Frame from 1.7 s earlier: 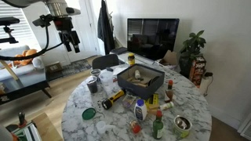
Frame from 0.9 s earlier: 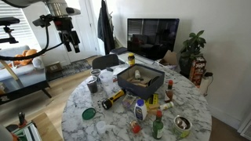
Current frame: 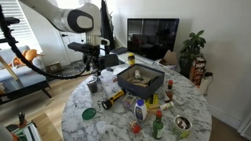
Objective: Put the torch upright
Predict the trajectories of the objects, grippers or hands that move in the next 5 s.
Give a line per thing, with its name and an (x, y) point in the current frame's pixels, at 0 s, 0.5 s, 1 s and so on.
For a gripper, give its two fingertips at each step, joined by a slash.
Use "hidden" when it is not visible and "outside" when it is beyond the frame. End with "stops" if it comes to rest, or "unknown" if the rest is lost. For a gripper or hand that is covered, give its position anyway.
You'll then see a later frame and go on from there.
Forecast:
yellow and black torch: (113, 100) (113, 100) (113, 100) (113, 100) (113, 100) (114, 99) (114, 99) (114, 98) (113, 97) (113, 97) (114, 93)
gripper: (99, 76)/(89, 72) (111, 88)/(101, 85) (113, 90)/(103, 87) (118, 94)/(110, 90) (121, 96)/(113, 92) (121, 98)/(116, 95) (121, 98)/(117, 95) (121, 94)/(116, 92) (118, 90)/(113, 88) (118, 90)/(112, 89) (119, 86)/(113, 85)

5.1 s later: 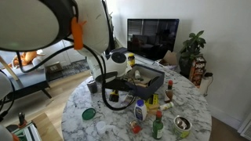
yellow and black torch: (115, 92) (117, 87) hidden hidden (118, 82) (119, 83) (119, 83) hidden hidden hidden hidden
gripper: (120, 84)/(114, 84) (121, 82)/(115, 81) (120, 78)/(114, 78) (120, 79)/(114, 79) (122, 77)/(116, 77) (123, 77)/(117, 77) (123, 78)/(117, 77) (123, 79)/(117, 78) (123, 80)/(117, 79) (122, 86)/(111, 85) (121, 88)/(110, 86)

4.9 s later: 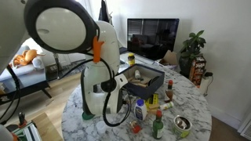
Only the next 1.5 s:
gripper: (121, 88)/(110, 86) (117, 90)/(105, 87) (108, 88)/(96, 85) (107, 79)/(93, 78)

